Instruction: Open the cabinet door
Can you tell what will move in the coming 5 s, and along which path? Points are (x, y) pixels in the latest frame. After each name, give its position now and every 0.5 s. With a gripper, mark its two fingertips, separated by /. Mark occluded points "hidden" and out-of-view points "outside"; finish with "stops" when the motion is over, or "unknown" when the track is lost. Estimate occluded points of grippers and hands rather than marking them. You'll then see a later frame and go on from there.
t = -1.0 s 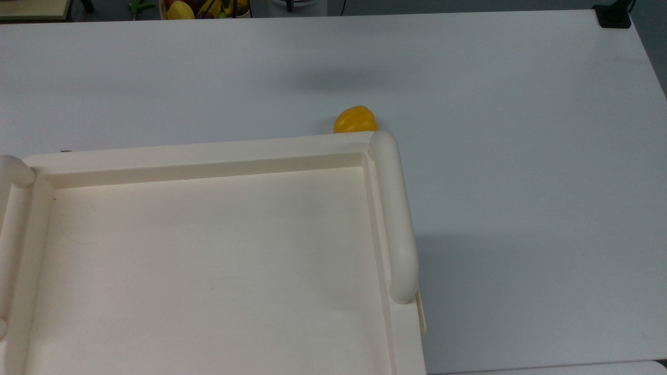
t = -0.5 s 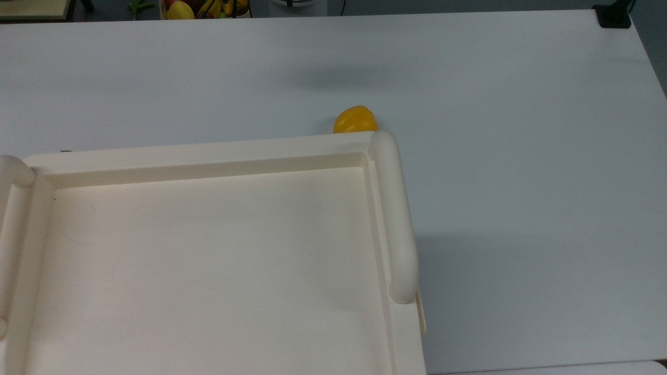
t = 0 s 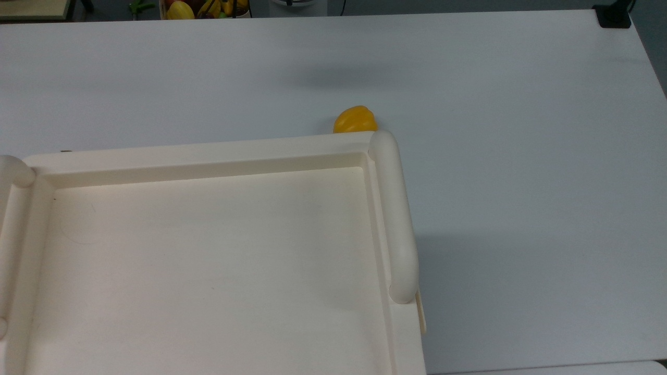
cream cabinet door: hidden hidden hidden hidden hidden hidden hidden hidden hidden (205, 158) (185, 132)
cream plastic cabinet: (208, 271) (208, 271) (208, 271) (208, 271) (208, 271) (208, 271) (208, 271) (208, 272) (202, 268) (195, 266) (195, 266)
gripper: outside/(290, 2) (238, 40)/(301, 40) (259, 92)/(318, 89) (282, 152)/(327, 149) (310, 175)/(347, 171) (321, 178)/(352, 175) (317, 183)/(348, 179) (323, 183)/(333, 182) (314, 175)/(325, 174) (285, 119)/(295, 119) (223, 71)/(254, 72)

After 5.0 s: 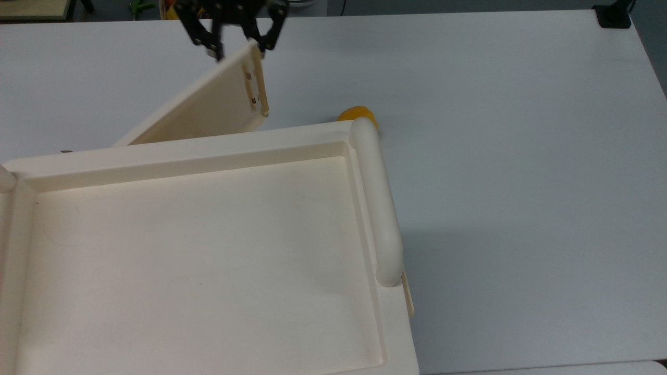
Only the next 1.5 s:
cream cabinet door: (185, 132) (169, 120) (155, 115) (145, 112)
gripper: (225, 72)/(255, 73) (166, 30)/(222, 38) (161, 28)/(219, 36) (159, 40)/(217, 47)

